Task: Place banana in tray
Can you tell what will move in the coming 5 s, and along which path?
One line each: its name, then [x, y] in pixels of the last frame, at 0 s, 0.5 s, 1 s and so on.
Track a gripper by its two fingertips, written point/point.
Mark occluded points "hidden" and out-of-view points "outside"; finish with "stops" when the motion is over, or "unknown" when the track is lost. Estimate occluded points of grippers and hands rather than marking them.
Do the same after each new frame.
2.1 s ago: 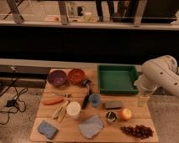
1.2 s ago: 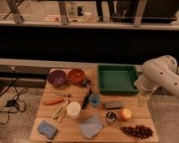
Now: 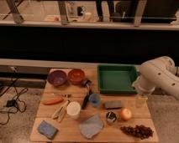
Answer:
robot's right gripper: [137, 104]/[131, 84] [125, 113]/[118, 92] [112, 120]/[102, 99] [98, 133]/[87, 111] outside/[68, 124] outside/[50, 132] outside/[47, 135] outside/[47, 135] outside/[39, 127] [49, 136]/[37, 118] [48, 131]/[35, 115]

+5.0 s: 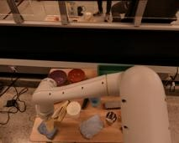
blue sponge: [48, 130] [48, 130] [48, 130] [46, 130] [42, 130] [36, 130] stops
robot's right gripper: [48, 131]/[35, 115] [51, 125]/[39, 110] [62, 122]/[51, 108] [59, 127]/[48, 113] [47, 128]/[40, 120] stops

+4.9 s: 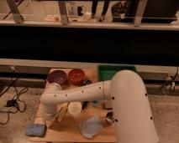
robot's right gripper: [47, 128]/[40, 120] [47, 128]/[40, 120] [47, 128]/[40, 120] [47, 128]/[40, 120] [48, 126]/[41, 118] [49, 122]/[42, 114] [50, 120]/[43, 112] [50, 120]/[43, 112] [49, 119]/[44, 114] [53, 123]/[40, 109] [53, 123]/[40, 109]

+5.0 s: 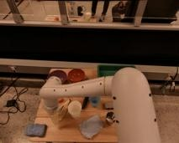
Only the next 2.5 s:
robot's right gripper: [53, 123]/[40, 109] [53, 122]/[40, 108] [57, 119]/[45, 105] [62, 121]/[50, 107] [56, 121]/[46, 110] [53, 119]/[46, 112]

